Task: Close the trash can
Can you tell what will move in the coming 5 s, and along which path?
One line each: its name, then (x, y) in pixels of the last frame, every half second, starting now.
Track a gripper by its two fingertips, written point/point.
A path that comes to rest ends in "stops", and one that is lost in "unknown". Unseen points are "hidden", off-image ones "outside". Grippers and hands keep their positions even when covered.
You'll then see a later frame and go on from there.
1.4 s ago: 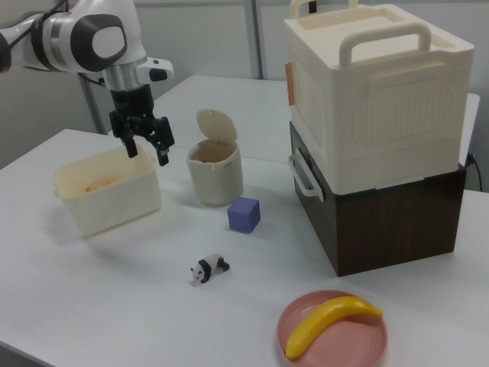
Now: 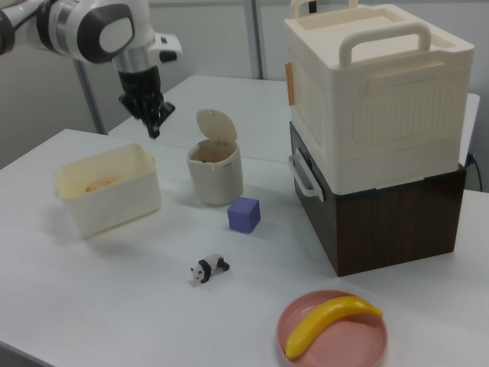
small cream trash can lid: (217, 126) (217, 126) (216, 128) (215, 131) (214, 137) (212, 150) stops
gripper: (157, 137)/(156, 136) (190, 109)/(190, 109) (223, 98)/(223, 98) (226, 113)/(226, 113) (221, 137)/(221, 137) (216, 153)/(215, 153) (214, 153)/(214, 153) (212, 154)/(211, 154) (201, 123)/(201, 123) (155, 129)/(130, 123) (146, 159)/(114, 151)

